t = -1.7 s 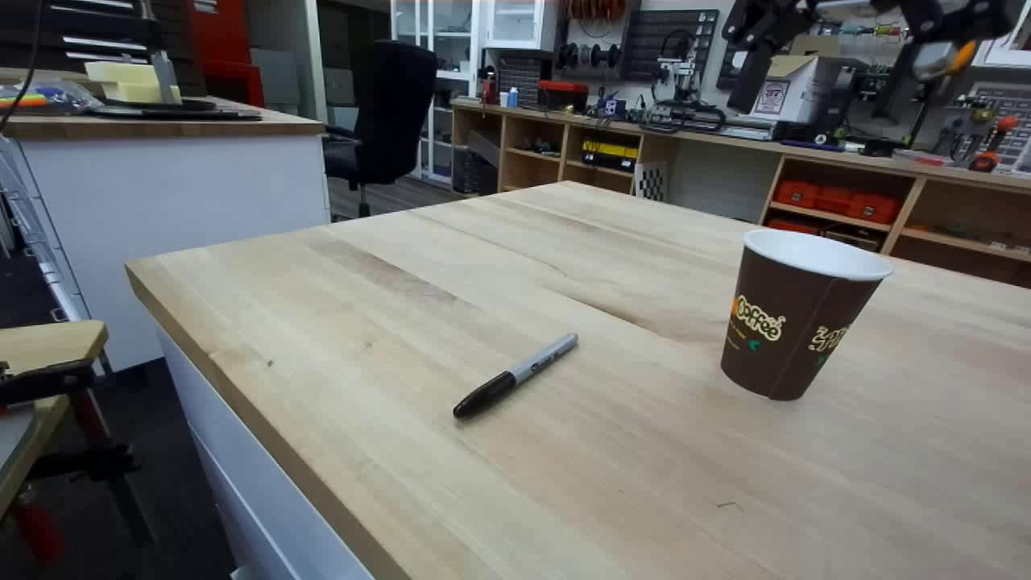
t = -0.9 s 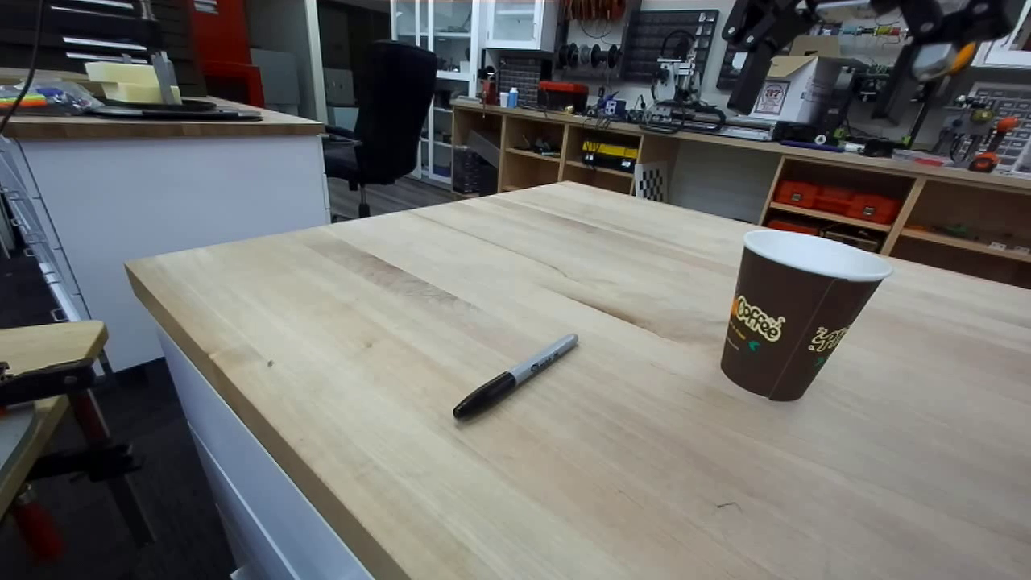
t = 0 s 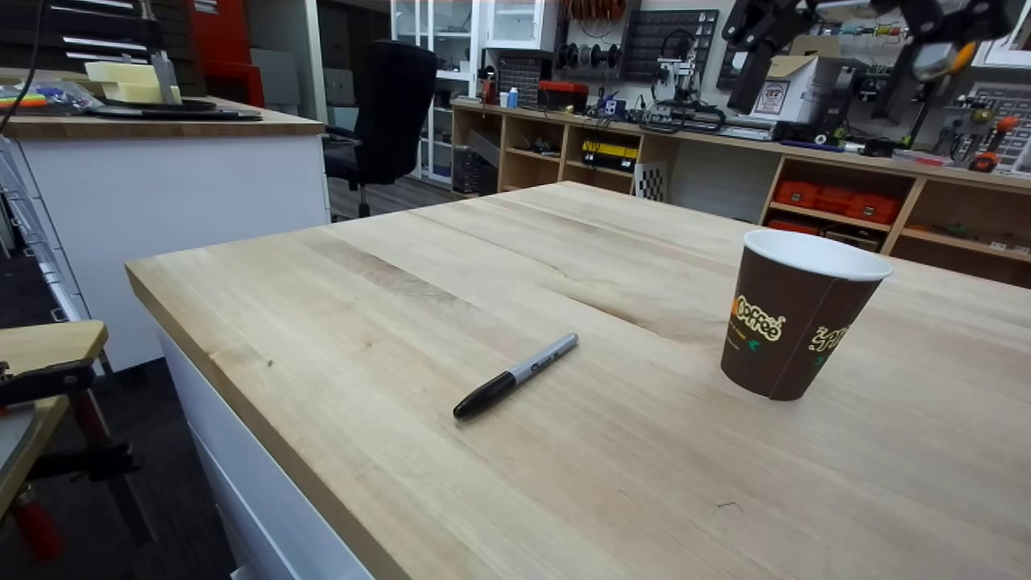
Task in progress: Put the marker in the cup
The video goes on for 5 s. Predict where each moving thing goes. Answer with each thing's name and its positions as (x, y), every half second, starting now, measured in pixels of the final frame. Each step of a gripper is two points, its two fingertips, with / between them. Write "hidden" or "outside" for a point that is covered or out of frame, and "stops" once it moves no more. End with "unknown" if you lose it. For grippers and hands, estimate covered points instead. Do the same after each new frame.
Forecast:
grey marker with black cap: (515, 377) (515, 377) (515, 377) (515, 377) (515, 377) (515, 377) (515, 377) (515, 376) (514, 375) (476, 360) (391, 296)
black two-finger robot gripper: (739, 110)/(881, 116) (772, 129)/(924, 141) (762, 144)/(917, 165) (664, 166)/(788, 207) (580, 203)/(672, 262) (523, 239)/(600, 306) (480, 275)/(542, 335) (482, 321)/(528, 364) (485, 367)/(514, 393) (458, 365)/(472, 377) (375, 299)/(388, 312)

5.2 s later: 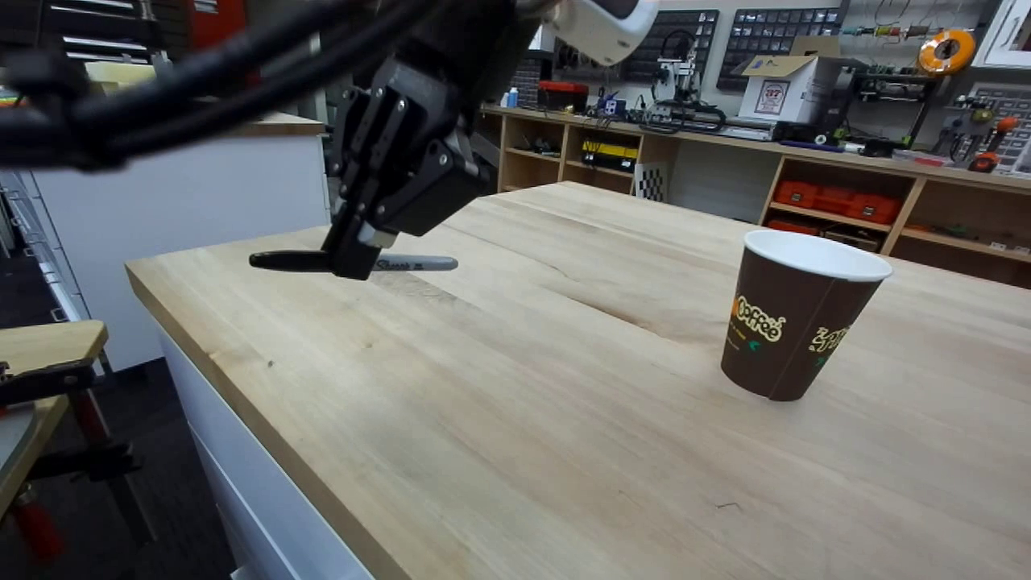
grey marker with black cap: (353, 263) (446, 211) (529, 149) (581, 128) (626, 126) (676, 134) (728, 143) (757, 156) (819, 163) (905, 130) (936, 100)
black two-finger robot gripper: (337, 264)/(350, 277) (430, 214)/(445, 226) (510, 152)/(528, 164) (565, 130)/(580, 141) (611, 127)/(624, 140) (662, 134)/(675, 147) (714, 142)/(727, 155) (743, 154)/(756, 168) (804, 162)/(822, 175) (889, 131)/(917, 137) (922, 102)/(952, 105)

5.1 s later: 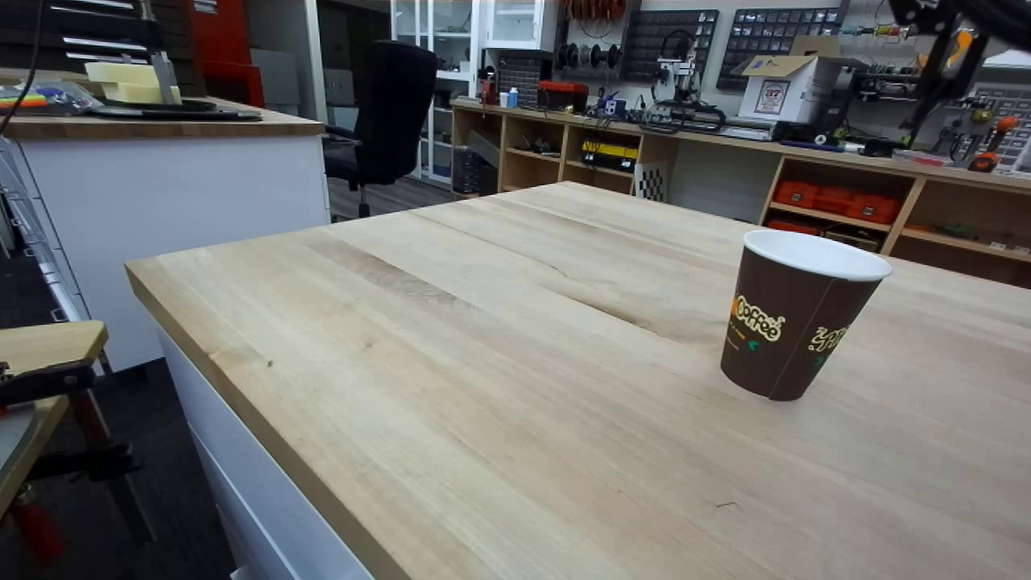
grey marker with black cap: (938, 95) (823, 146) (780, 186) (662, 189) (614, 169) (657, 149) (710, 148) (762, 147) (803, 151) (837, 159) (851, 184)
black two-finger robot gripper: (923, 98)/(954, 100) (814, 145)/(837, 150) (764, 192)/(787, 198) (648, 197)/(668, 203) (596, 181)/(617, 187) (633, 166)/(657, 170) (691, 159)/(717, 164) (749, 153)/(777, 157) (792, 154)/(822, 157) (826, 158)/(858, 161) (841, 172)/(876, 177)

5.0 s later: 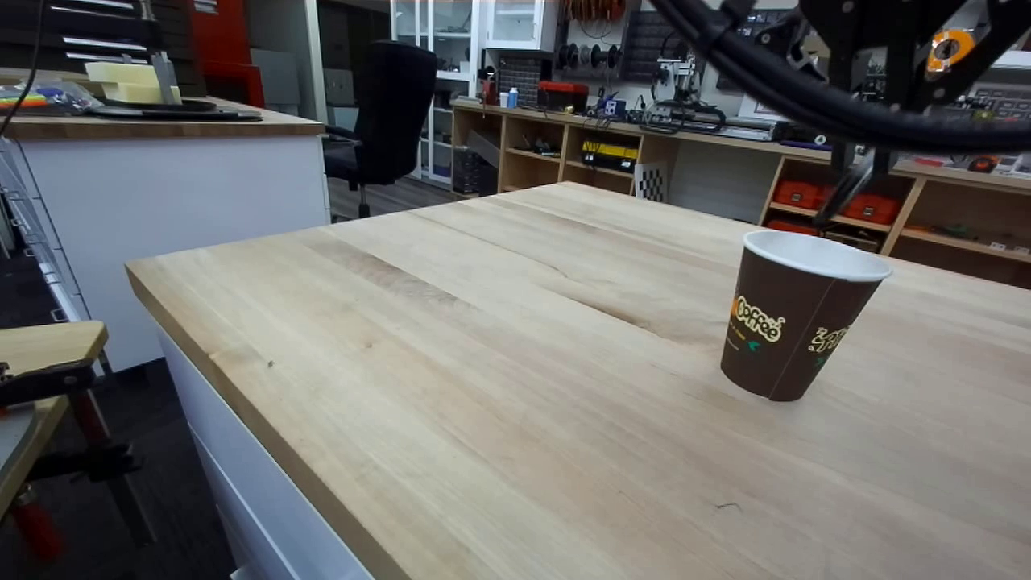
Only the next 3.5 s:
grey marker with black cap: (851, 184) (842, 272) (907, 337) hidden hidden hidden hidden hidden
brown paper coffee cup: (799, 313) (824, 294) (878, 324) (906, 337) (904, 336) (901, 334) (907, 337) (910, 337)
black two-finger robot gripper: (841, 172)/(876, 177) (819, 162)/(947, 166) (807, 143)/(994, 163) (720, 154)/(872, 184) (610, 154)/(726, 203) (565, 145)/(674, 188) stops

